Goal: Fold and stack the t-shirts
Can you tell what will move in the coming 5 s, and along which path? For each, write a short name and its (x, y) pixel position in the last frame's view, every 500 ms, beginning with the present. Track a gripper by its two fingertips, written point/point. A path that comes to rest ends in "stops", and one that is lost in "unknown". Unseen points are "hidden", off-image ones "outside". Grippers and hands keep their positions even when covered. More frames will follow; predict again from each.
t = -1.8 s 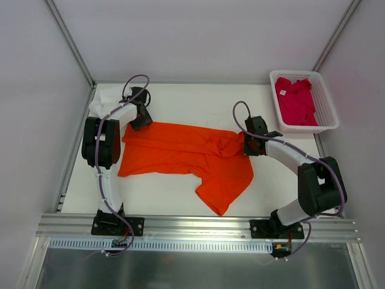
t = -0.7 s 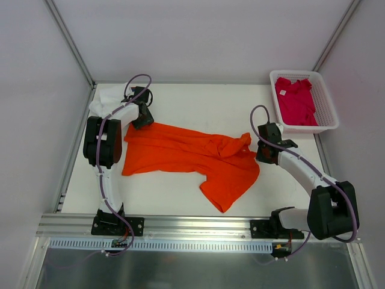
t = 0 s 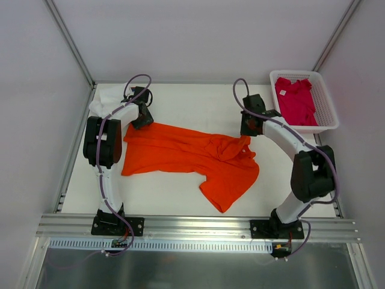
robot's right gripper: (244, 134)/(247, 134) (223, 133)/(227, 133) (221, 143)/(225, 143) (223, 145)/(228, 145) (225, 147)/(227, 147) (227, 144)/(227, 144) (228, 146)/(228, 146) (230, 171)/(231, 171) (232, 169)/(235, 169) (234, 146)/(237, 146) (237, 141)/(240, 141)

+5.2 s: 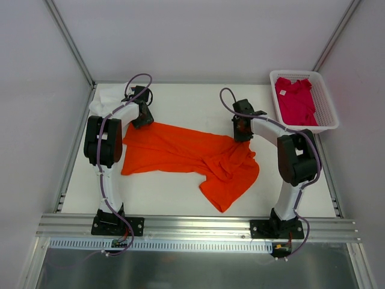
orange t-shirt: (195, 160) (195, 154) (195, 149) stops
robot's left gripper: (140, 128)/(148, 124) (140, 128)/(148, 124) (137, 127)/(144, 123) (137, 123)/(145, 119) (136, 112)/(146, 107) (138, 151)/(147, 147) (134, 165)/(144, 160) (124, 168)/(134, 164) (126, 173)/(136, 168) (132, 173)/(135, 171) (134, 171)/(135, 171)
robot's right gripper: (238, 141)/(241, 141) (239, 135)/(242, 136) (241, 120)/(244, 121) (244, 122)/(247, 123) (248, 122)/(252, 123) (238, 155)/(243, 155) (234, 172)/(241, 171) (234, 174)/(241, 173) (234, 171)/(241, 171) (236, 172)/(243, 171) (235, 187)/(243, 187)

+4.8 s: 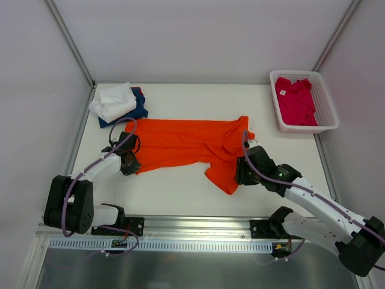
orange t-shirt: (195, 148) (195, 148) (195, 148) (195, 147) (195, 145) (195, 142) (192, 138) (191, 135) stops
robot's left gripper: (134, 171)/(135, 171) (134, 171)/(135, 171) (134, 171)/(135, 171) (134, 171)/(135, 171) (136, 170)/(137, 169) (136, 154)/(136, 153) (125, 143)/(126, 142) (128, 131)/(129, 130) (131, 126)/(131, 126) (132, 127)/(132, 126) (124, 129)/(139, 120)
robot's right gripper: (235, 178)/(242, 177) (234, 191)/(244, 190) (230, 191)/(241, 189) (229, 184)/(229, 184) (231, 177)/(231, 177) (239, 163)/(239, 163) (251, 145)/(251, 145) (248, 127)/(248, 127) (244, 118)/(244, 118) (241, 120)/(241, 120) (238, 119)/(246, 119)

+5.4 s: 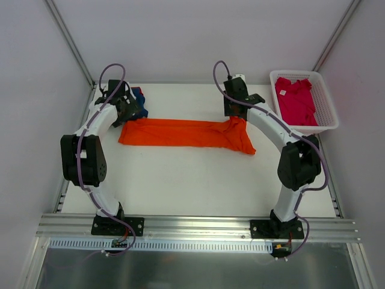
orange t-shirt: (189, 134) (189, 134) (189, 135) (193, 140) (199, 148) (201, 150) (206, 153) (209, 155) (211, 155) (211, 152) (211, 148)
robot's left gripper: (122, 123)/(138, 113) (127, 130)/(143, 121) (128, 130)/(144, 122) (129, 133)/(145, 125) (137, 136)/(154, 129) (152, 138)/(169, 134) (156, 144)/(173, 140) (157, 152)/(174, 148) (159, 153)/(176, 150) (165, 160)/(183, 157) (168, 166)/(186, 163)
robot's right gripper: (231, 112)/(239, 111) (213, 132)/(221, 131) (211, 143)/(219, 143) (215, 146)/(223, 147) (223, 159)/(231, 160) (226, 162)/(234, 164) (227, 159)/(235, 160) (228, 159)/(236, 159) (234, 158)/(242, 157) (231, 150)/(239, 148) (226, 141)/(233, 138)

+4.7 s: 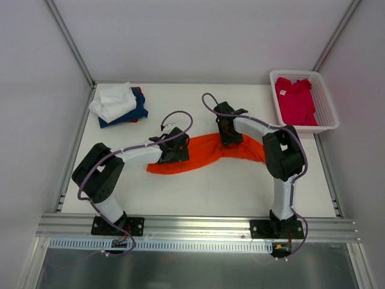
orange t-shirt: (211, 150) (211, 147) (209, 146) (210, 145) (209, 144) (207, 142) (206, 141) (207, 148) (208, 154) (208, 158) (208, 158)
robot's left gripper: (167, 162)/(185, 160) (169, 168)/(187, 164) (169, 171)/(187, 167) (169, 171)/(187, 167) (169, 171)/(187, 168) (170, 174)/(188, 170) (182, 182)/(201, 181) (204, 193)/(223, 196) (216, 201)/(235, 205) (217, 200)/(236, 204) (201, 172)/(222, 175)
robot's right gripper: (229, 146)/(237, 144) (224, 137)/(231, 135) (227, 133)/(236, 131) (243, 130)/(251, 128) (245, 138)/(253, 137) (239, 129)/(247, 128) (232, 122)/(240, 122) (224, 120)/(231, 120) (212, 115)/(219, 116) (211, 114)/(218, 115) (220, 114)/(228, 114)

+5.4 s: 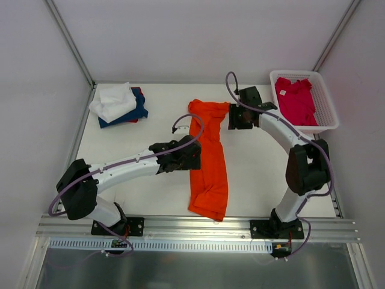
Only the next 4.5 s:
robot's left gripper: (176, 164)/(197, 164) (177, 165)/(197, 165) (173, 181)/(192, 180) (178, 188)/(196, 185) (180, 193)/(195, 188) (186, 200)/(200, 197) (190, 205)/(204, 200) (193, 206)/(203, 202) (194, 210)/(200, 208) (197, 210)/(198, 210)
robot's right gripper: (229, 128)/(238, 128) (235, 154)/(245, 154) (241, 175)/(251, 175) (243, 190)/(253, 189) (230, 191)/(238, 192) (228, 197)/(235, 200) (226, 200)/(233, 203) (221, 200)/(228, 202) (221, 201)/(224, 202) (222, 202)/(222, 202)

